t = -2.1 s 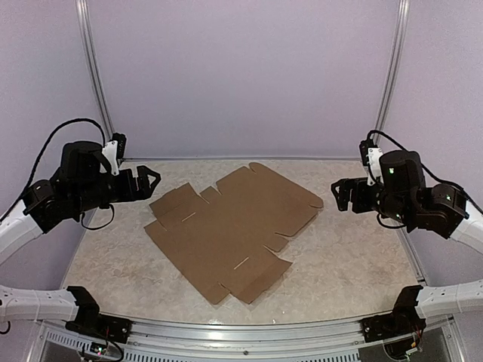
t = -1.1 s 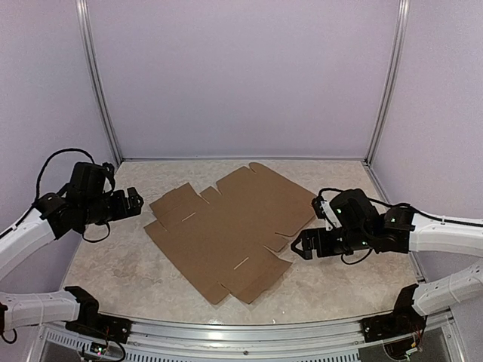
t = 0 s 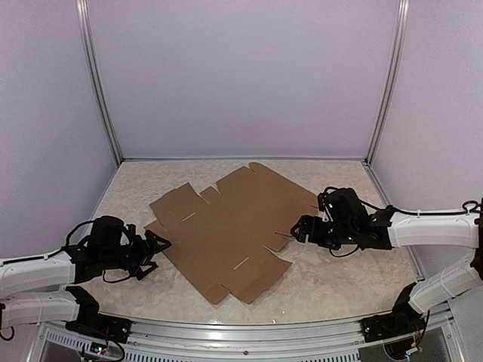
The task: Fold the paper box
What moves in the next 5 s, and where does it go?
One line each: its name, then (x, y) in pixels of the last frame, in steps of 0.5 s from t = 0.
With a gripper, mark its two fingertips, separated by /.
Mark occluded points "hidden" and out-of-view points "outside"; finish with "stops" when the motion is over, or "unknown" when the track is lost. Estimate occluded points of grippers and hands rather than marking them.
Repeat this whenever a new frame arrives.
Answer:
brown cardboard box: (232, 227) (232, 227) (232, 227) (232, 227) (232, 227) (230, 225) (230, 217) (230, 217) (231, 215) (232, 213) (229, 218)
robot's left gripper: (156, 264)/(170, 243) (165, 264)/(178, 244) (166, 264)/(179, 243) (167, 263)/(180, 242) (165, 264)/(178, 243) (161, 267)/(175, 246) (165, 266)/(175, 245) (171, 255)/(175, 239) (173, 244)/(174, 237) (173, 233)/(173, 233) (171, 227)/(172, 227)
robot's right gripper: (293, 230)/(316, 236) (300, 228)/(318, 237) (290, 232)/(303, 242) (277, 235)/(285, 245) (275, 244)/(276, 244) (274, 237)/(274, 237) (271, 225)/(271, 225) (270, 227)/(270, 227) (274, 224)/(274, 224) (278, 230)/(278, 230) (299, 232)/(306, 238)

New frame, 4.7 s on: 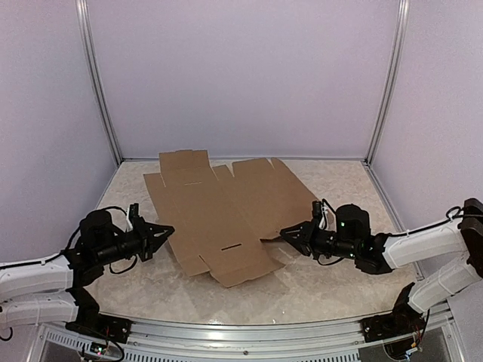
brown cardboard box: (229, 215) (229, 219) (228, 214) (228, 225) (231, 248) (236, 266) (238, 281) (239, 284) stops
robot's left gripper: (172, 229)/(172, 228) (171, 223)/(172, 223) (163, 206)/(164, 206) (166, 185)/(167, 186) (190, 194)/(190, 195) (209, 193)/(210, 194) (225, 208)/(225, 209) (228, 212)/(228, 213) (228, 215)/(228, 215) (225, 216)/(225, 216) (223, 209)/(224, 214)
robot's right gripper: (282, 231)/(284, 235) (313, 230)/(322, 234) (325, 218)/(337, 219) (319, 206)/(334, 203) (317, 201)/(334, 196) (302, 207)/(318, 190) (292, 213)/(297, 184) (287, 223)/(286, 203) (283, 216)/(283, 206) (284, 216)/(284, 215) (287, 217)/(287, 216)

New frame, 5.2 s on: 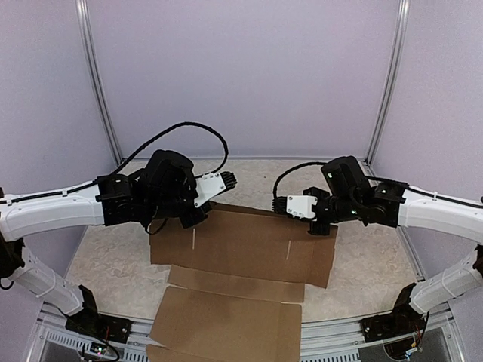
brown cardboard box: (235, 285) (235, 286) (234, 288) (234, 290) (234, 291) (234, 292) (238, 295) (238, 294) (238, 291) (232, 284) (225, 277)
robot's left gripper: (210, 194)/(214, 204) (174, 173)/(182, 178) (155, 187)/(172, 196) (155, 204)/(171, 217) (167, 210)/(175, 218) (174, 222)/(175, 223) (179, 228)/(179, 228) (181, 222)/(181, 223) (182, 221)/(182, 221) (189, 213)/(190, 214) (196, 202)/(203, 204)
robot's right gripper: (290, 216)/(290, 216) (291, 217)/(291, 217) (290, 221)/(290, 220) (290, 222)/(290, 222) (288, 224)/(288, 224) (287, 222)/(287, 222) (281, 224)/(281, 212) (273, 229)/(273, 218) (273, 220)/(273, 220) (272, 214)/(272, 214) (270, 213)/(270, 213)

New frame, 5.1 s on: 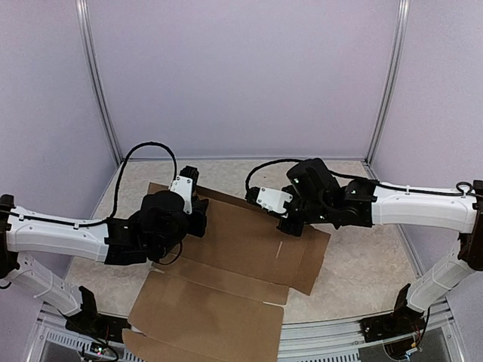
brown cardboard box: (223, 275) (220, 273) (229, 269) (229, 270) (229, 271) (230, 271) (230, 271) (232, 271) (236, 273) stops
robot's left gripper: (198, 199)/(208, 202) (198, 189)/(213, 193) (160, 199)/(176, 200) (162, 232)/(162, 232) (163, 241)/(163, 240) (171, 250)/(171, 250) (186, 244)/(186, 244) (198, 258)/(198, 258) (205, 260)/(205, 260) (185, 232)/(186, 232) (147, 206)/(148, 206)
robot's right gripper: (269, 213)/(270, 213) (270, 214)/(270, 214) (277, 207)/(277, 206) (276, 207)/(276, 207) (277, 207)/(277, 207) (276, 208)/(276, 208) (277, 209)/(277, 209) (278, 208)/(278, 208) (281, 213)/(281, 213) (280, 207)/(280, 207) (271, 205)/(271, 205)

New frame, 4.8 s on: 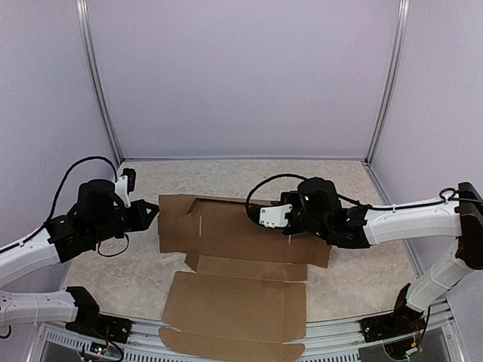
brown cardboard box: (239, 273) (239, 276) (241, 277) (242, 278) (242, 281) (241, 283) (239, 285) (239, 289) (238, 291) (236, 283) (236, 281)
robot's left gripper: (156, 208)/(158, 208) (132, 212)/(133, 212) (149, 216)/(149, 215) (169, 227)/(169, 227) (182, 237)/(182, 237) (182, 244)/(185, 245) (177, 247)/(182, 249) (179, 245)/(188, 249) (174, 240)/(184, 245) (171, 240)/(181, 246) (172, 244)/(185, 252)
robot's right gripper: (273, 204)/(273, 204) (271, 211)/(271, 210) (271, 214)/(271, 214) (272, 215)/(272, 215) (269, 221)/(269, 221) (268, 223)/(268, 223) (267, 225)/(267, 225) (270, 230)/(270, 230) (268, 229)/(268, 229) (259, 221)/(259, 221) (257, 221)/(257, 220)

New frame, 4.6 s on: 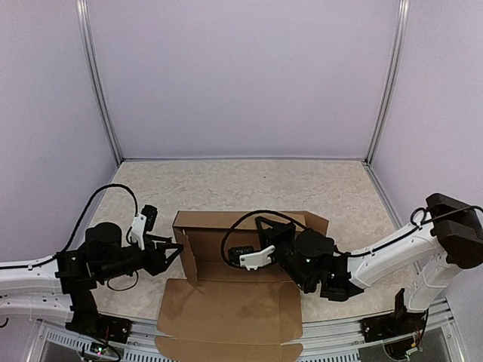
brown cardboard box: (236, 282) (236, 281) (235, 279) (235, 277) (235, 277) (234, 277) (234, 280) (238, 281) (245, 281) (253, 280) (256, 281)
robot's left gripper: (171, 241)/(182, 247) (172, 242)/(186, 250) (178, 237)/(192, 244) (185, 233)/(200, 239) (188, 231)/(194, 234) (189, 229)/(190, 230) (193, 229)/(194, 230) (197, 230)/(198, 230) (214, 220)/(215, 220) (232, 218)/(233, 219) (237, 217)/(238, 218)
robot's right gripper: (258, 220)/(258, 220) (258, 221)/(258, 221) (263, 223)/(263, 223) (264, 222)/(264, 222) (265, 222)/(265, 222) (266, 223)/(266, 222) (252, 242)/(258, 223) (247, 227)/(260, 194) (243, 191)/(250, 183) (241, 186)/(241, 186) (236, 190)/(237, 190)

